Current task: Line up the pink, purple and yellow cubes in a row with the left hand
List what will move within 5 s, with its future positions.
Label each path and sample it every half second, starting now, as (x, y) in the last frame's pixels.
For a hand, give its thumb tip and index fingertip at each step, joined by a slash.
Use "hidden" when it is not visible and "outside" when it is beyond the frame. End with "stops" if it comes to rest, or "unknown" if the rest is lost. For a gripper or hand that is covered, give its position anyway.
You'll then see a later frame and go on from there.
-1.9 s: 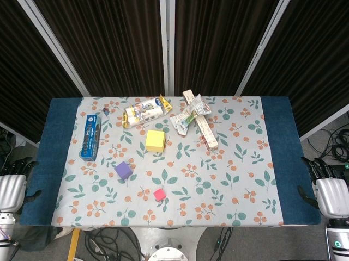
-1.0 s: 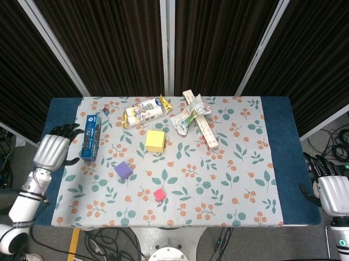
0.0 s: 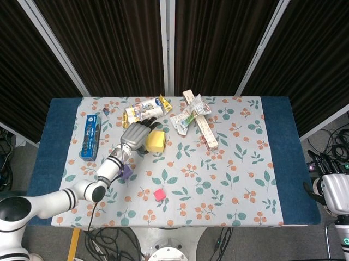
yellow cube: (155, 141) (155, 142) (157, 148) (155, 154) (151, 157) stops
purple cube: (123, 171) (123, 171) hidden hidden (123, 171) (123, 171) (123, 171) (120, 170) (121, 170) (123, 159) (131, 155)
left robot hand: (148, 152)/(160, 123) (152, 152)/(159, 130) (154, 157)/(160, 137) (152, 164)/(160, 138) (141, 171)/(154, 142) (133, 180)/(147, 150) (126, 180)/(138, 150) (116, 179)/(124, 153) (116, 178)/(120, 160) (118, 167)/(122, 151) (127, 163)/(131, 147)
right robot hand: (304, 183)/(308, 151) (308, 184)/(313, 152) (309, 185)/(314, 153) (311, 187)/(317, 155) (311, 187)/(317, 155) (309, 187)/(315, 155) (309, 187)/(315, 155) (308, 187)/(315, 155) (308, 187)/(315, 156) (310, 187)/(316, 156) (313, 187)/(319, 156)

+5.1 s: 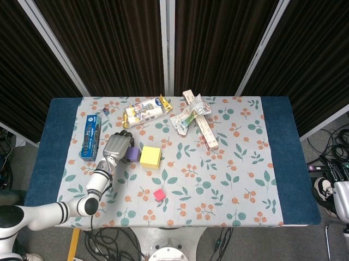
pink cube: (159, 195) (159, 195) (159, 195) (159, 195) (159, 195) (159, 195) (159, 195) (159, 195) (149, 186) (118, 161) (120, 152)
left robot hand: (129, 162)/(133, 146) (131, 163)/(136, 148) (134, 165)/(141, 148) (135, 167)/(145, 140) (134, 177)/(148, 155) (144, 198)/(163, 187) (153, 198)/(168, 190) (155, 199)/(168, 190) (144, 189)/(154, 180) (116, 166)/(119, 156) (117, 157)/(120, 146)

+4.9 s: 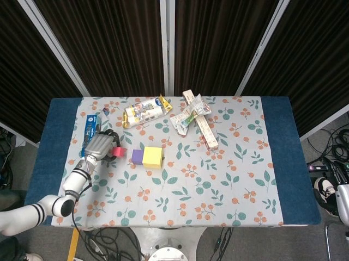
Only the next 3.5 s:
pink cube: (118, 152) (125, 153) (127, 154) (127, 155) (128, 156) (129, 156) (129, 156) (132, 157)
left robot hand: (116, 157)/(118, 146) (122, 158)/(125, 147) (124, 160)/(128, 149) (126, 161)/(130, 149) (125, 162)/(130, 146) (118, 159)/(126, 136) (121, 155)/(130, 131) (127, 157)/(137, 133)
right robot hand: (315, 189)/(323, 158) (315, 189)/(322, 157) (316, 189)/(324, 157) (318, 189)/(326, 158) (318, 190)/(328, 158) (318, 190)/(328, 158) (319, 190)/(329, 158) (322, 190)/(332, 158)

